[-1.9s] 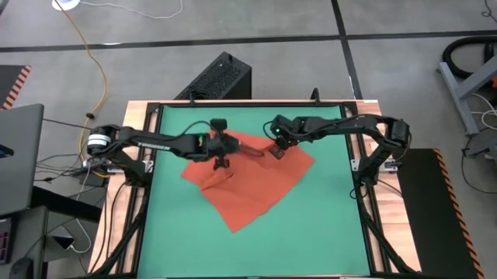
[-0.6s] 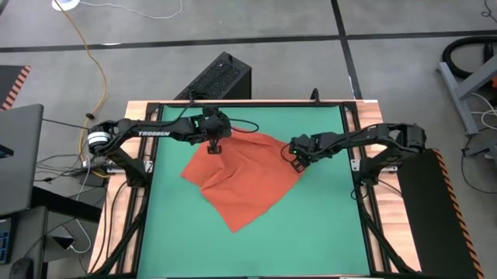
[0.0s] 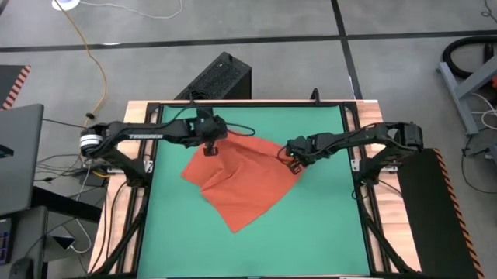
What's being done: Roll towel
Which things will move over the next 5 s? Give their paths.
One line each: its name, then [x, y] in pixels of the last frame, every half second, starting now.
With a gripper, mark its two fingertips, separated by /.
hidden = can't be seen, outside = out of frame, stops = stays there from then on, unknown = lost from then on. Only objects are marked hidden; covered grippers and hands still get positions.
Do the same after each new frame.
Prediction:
orange towel: [243, 175] [239, 170] [240, 174] [241, 179] [235, 168] [237, 169] [238, 180] [239, 185] [239, 187] [241, 189] [242, 190]
robot's left gripper: [217, 127]/[217, 127] [200, 126]/[200, 126] [186, 143]/[186, 143] [176, 139]/[176, 139] [173, 121]/[173, 121] [184, 129]/[184, 129] [190, 150]/[190, 150] [190, 168]/[190, 168] [185, 175]/[185, 175] [188, 192]/[188, 192] [189, 199]/[189, 199]
robot's right gripper: [301, 159]/[301, 158] [293, 139]/[293, 139] [288, 146]/[288, 146] [306, 140]/[306, 139] [302, 126]/[302, 126] [292, 132]/[292, 132] [289, 162]/[289, 162] [292, 182]/[292, 182] [288, 191]/[288, 191] [287, 199]/[287, 199] [290, 202]/[290, 202]

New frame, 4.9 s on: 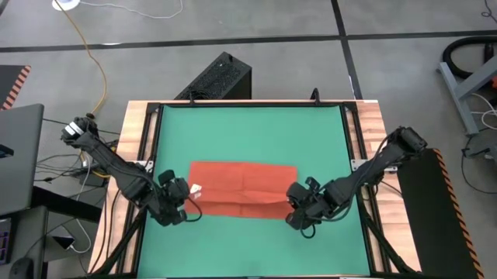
robot's left gripper: [190, 197]/[190, 197] [189, 199]/[189, 199] [188, 204]/[188, 208] [195, 178]/[197, 184] [207, 168]/[208, 174] [208, 174]/[208, 180] [201, 171]/[201, 171] [202, 164]/[202, 164] [217, 135]/[217, 135] [236, 144]/[236, 144] [225, 176]/[225, 176]
robot's right gripper: [289, 203]/[289, 203] [290, 206]/[291, 206] [291, 214]/[293, 208] [284, 189]/[287, 182] [287, 169]/[288, 162] [280, 169]/[281, 165] [283, 171]/[283, 171] [280, 171]/[280, 170] [277, 165]/[277, 164] [282, 164]/[282, 164] [291, 182]/[291, 182]

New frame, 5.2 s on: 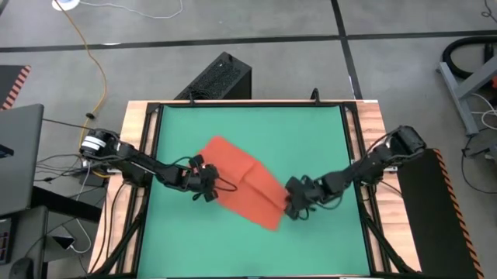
orange towel: [244, 183] [241, 175] [242, 169] [245, 171] [248, 174] [252, 176] stops
robot's left gripper: [218, 174]/[218, 174] [219, 157]/[219, 157] [232, 151]/[232, 151] [235, 192]/[235, 192] [227, 199]/[227, 199] [219, 193]/[219, 193] [235, 211]/[235, 211] [234, 218]/[234, 218] [236, 225]/[236, 225] [235, 225]/[235, 225] [236, 229]/[236, 229]
robot's right gripper: [285, 200]/[285, 200] [266, 188]/[266, 188] [261, 161]/[262, 160] [271, 167]/[271, 167] [279, 179]/[279, 179] [277, 185]/[277, 184] [277, 213]/[277, 212] [285, 217]/[285, 216] [281, 215]/[281, 215] [288, 219]/[288, 218] [293, 221]/[293, 221]

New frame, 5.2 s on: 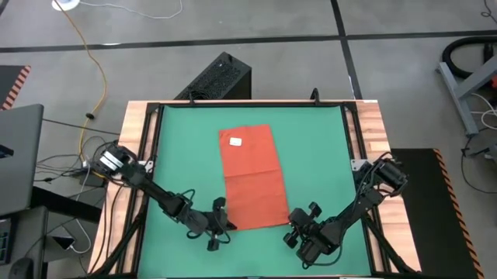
orange towel: [253, 177] [251, 183] [248, 187] stops
robot's left gripper: [237, 229]/[237, 229] [228, 238]/[228, 238] [218, 227]/[218, 227] [219, 232]/[219, 232] [219, 233]/[219, 233] [219, 233]/[219, 233] [219, 233]/[219, 233] [219, 233]/[219, 233] [220, 235]/[220, 235] [219, 227]/[219, 230] [227, 225]/[227, 226]
robot's right gripper: [292, 221]/[292, 220] [289, 228]/[290, 228] [279, 238]/[279, 236] [275, 248]/[274, 241] [275, 246]/[272, 233] [276, 245]/[272, 234] [276, 242]/[272, 231] [274, 241]/[273, 235] stops

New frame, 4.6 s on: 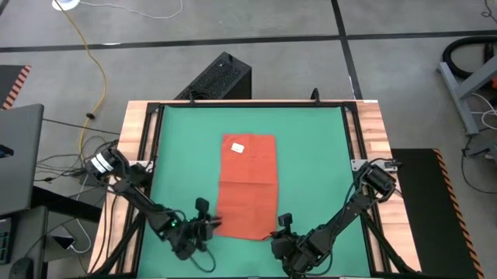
robot's left gripper: [223, 221]/[222, 224] [229, 224]/[229, 224] [226, 230]/[226, 230] [224, 232]/[224, 232] [224, 233]/[224, 233] [220, 227]/[220, 227] [224, 232]/[224, 232] [224, 223]/[224, 223] [221, 225]/[221, 225] [217, 228]/[217, 228] [218, 231]/[218, 231]
robot's right gripper: [272, 235]/[272, 235] [275, 238]/[275, 238] [276, 243]/[276, 242] [275, 227]/[275, 227] [278, 220]/[278, 220] [279, 220]/[279, 219] [278, 219]/[278, 219] [278, 220]/[278, 220] [278, 220]/[278, 220] [277, 219]/[277, 218] [273, 217]/[273, 216]

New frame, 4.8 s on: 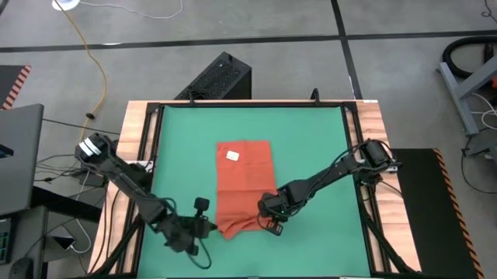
robot's left gripper: [218, 227]/[218, 227] [223, 244]/[223, 244] [226, 236]/[226, 236] [223, 225]/[223, 225] [220, 224]/[220, 224] [226, 246]/[226, 246] [227, 228]/[227, 228] [222, 224]/[222, 224] stops
robot's right gripper: [275, 218]/[275, 217] [271, 214]/[271, 213] [270, 215]/[271, 215] [270, 215]/[270, 214] [270, 215]/[270, 215] [269, 216]/[269, 215] [269, 216]/[269, 216] [270, 218]/[270, 218] [273, 228]/[275, 224] [273, 223]/[275, 217] [266, 222]/[266, 221]

